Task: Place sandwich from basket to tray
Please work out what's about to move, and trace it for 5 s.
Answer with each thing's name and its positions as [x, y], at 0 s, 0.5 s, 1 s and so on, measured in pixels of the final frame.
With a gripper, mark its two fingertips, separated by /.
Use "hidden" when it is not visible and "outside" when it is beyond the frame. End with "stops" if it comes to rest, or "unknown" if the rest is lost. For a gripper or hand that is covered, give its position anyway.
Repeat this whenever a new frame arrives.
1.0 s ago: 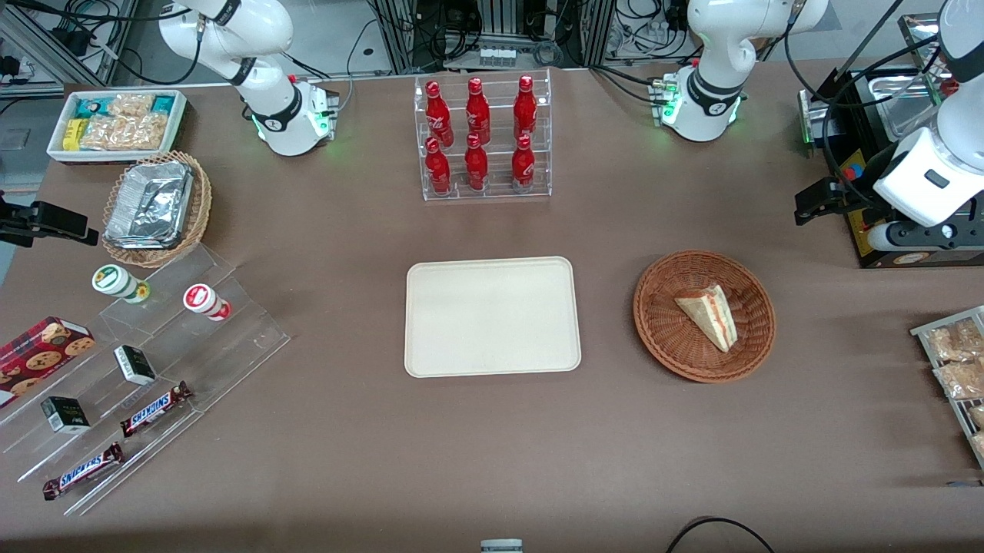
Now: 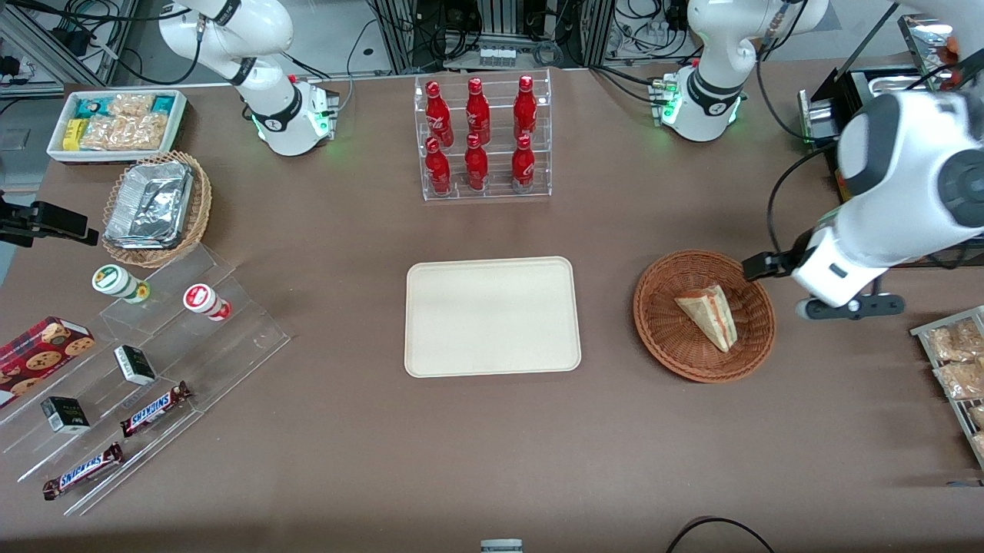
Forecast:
triangular sandwich: [709, 315] [709, 315] [709, 315] [709, 315] [709, 315] [710, 315] [719, 316] [652, 318] [583, 318] [529, 316] [497, 315]
gripper: [751, 276]/[804, 272] [711, 295]/[758, 287] [707, 308]/[742, 286] [704, 312]/[734, 286] [702, 314]/[728, 289] [709, 309]/[718, 299] [722, 306]/[728, 302] [656, 307]/[663, 304] [582, 300]/[589, 298] [515, 293]/[522, 292] [491, 300]/[497, 298]

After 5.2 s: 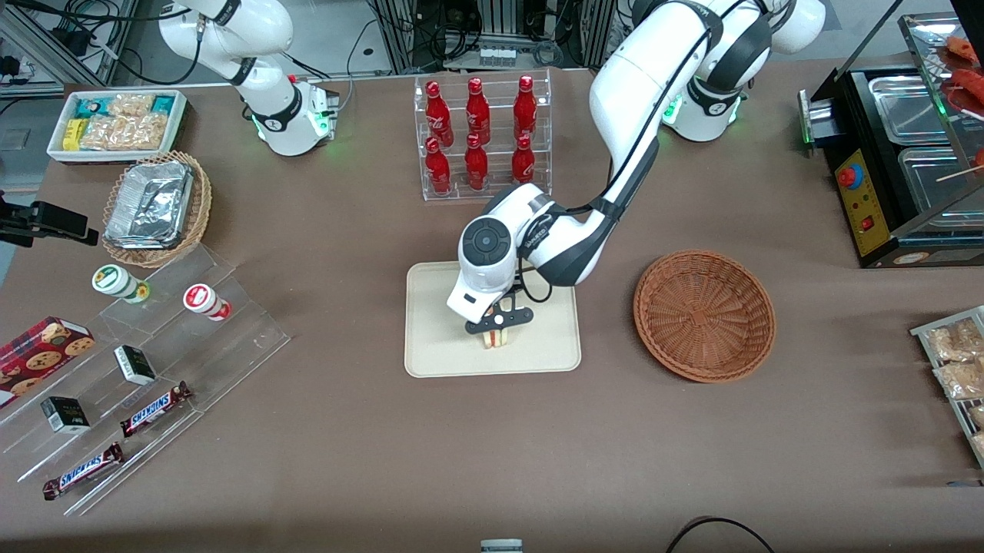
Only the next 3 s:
gripper: [489, 300]/[495, 299] [483, 299]/[495, 296] [464, 301]/[504, 291] [479, 299]/[525, 286] [555, 313]/[604, 306] [647, 309]/[700, 309] [738, 281]/[793, 288]

